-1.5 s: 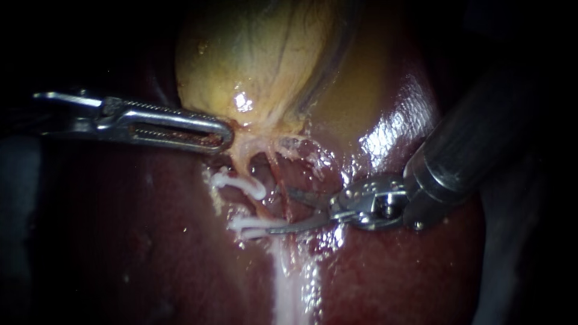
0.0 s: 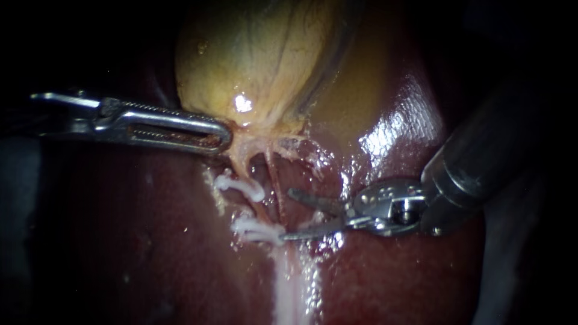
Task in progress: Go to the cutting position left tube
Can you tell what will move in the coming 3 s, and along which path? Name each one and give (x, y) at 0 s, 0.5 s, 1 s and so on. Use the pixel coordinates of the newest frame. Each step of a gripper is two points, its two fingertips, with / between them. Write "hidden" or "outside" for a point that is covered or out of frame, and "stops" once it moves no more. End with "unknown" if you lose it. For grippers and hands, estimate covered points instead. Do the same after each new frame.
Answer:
right gripper: (288, 191)/(278, 237) (283, 197)/(274, 245) (275, 199)/(265, 246) (263, 204)/(252, 248) (238, 204)/(225, 247) (212, 196)/(199, 241) (200, 193)/(188, 237)

